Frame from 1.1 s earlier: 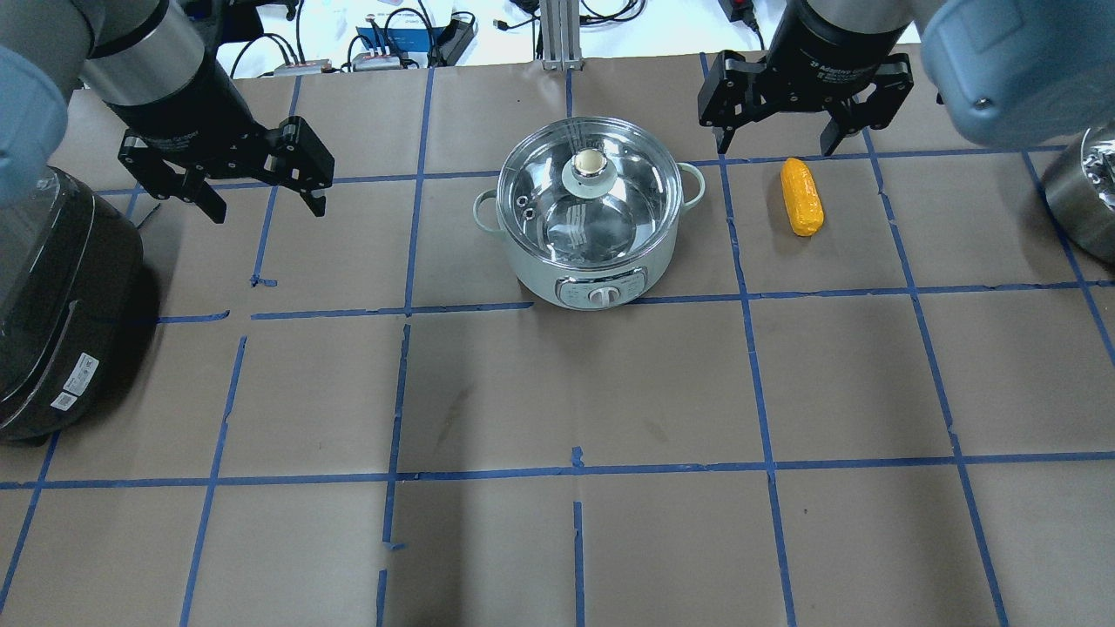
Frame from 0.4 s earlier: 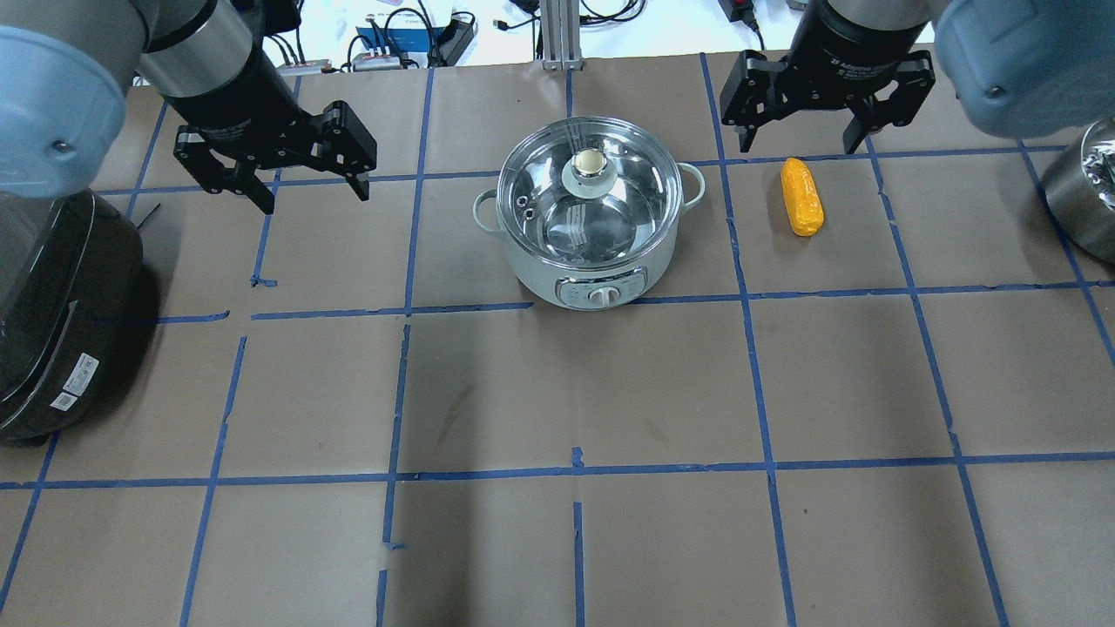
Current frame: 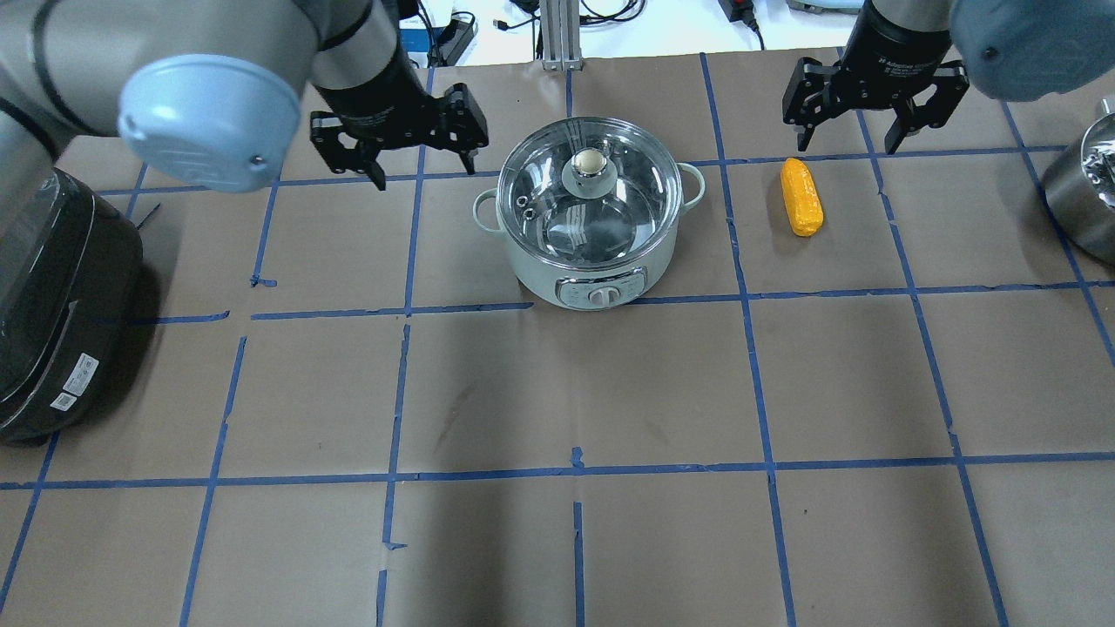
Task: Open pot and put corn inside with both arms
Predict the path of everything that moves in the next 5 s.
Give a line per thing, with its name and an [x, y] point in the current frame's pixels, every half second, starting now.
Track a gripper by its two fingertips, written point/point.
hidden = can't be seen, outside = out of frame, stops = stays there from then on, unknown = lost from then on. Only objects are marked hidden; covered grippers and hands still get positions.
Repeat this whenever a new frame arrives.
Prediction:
glass pot lid: [589, 188] [589, 188] [589, 188] [553, 174] [503, 154] [388, 149] [302, 182] [310, 217] [328, 235] stops
yellow corn cob: [801, 197] [801, 197] [799, 198] [769, 183] [729, 162] [642, 169] [581, 202] [585, 215] stops
robot's left gripper: [385, 183]/[465, 168] [522, 158]/[592, 139] [567, 168]/[631, 147] [582, 171]/[620, 160] [549, 143]/[589, 133] [344, 111]/[385, 108] [260, 162]/[296, 162] [296, 203]/[327, 203] [308, 214]/[337, 214] [298, 204]/[342, 203] [268, 182]/[334, 182]
robot's right gripper: [802, 143]/[884, 146] [790, 153]/[845, 155] [776, 193]/[819, 194] [786, 194]/[809, 194] [780, 151]/[808, 150] [605, 162]/[632, 161] [566, 211]/[590, 209] [570, 212]/[606, 209] [587, 170]/[658, 170] [710, 160]/[803, 165] [763, 177]/[865, 185]

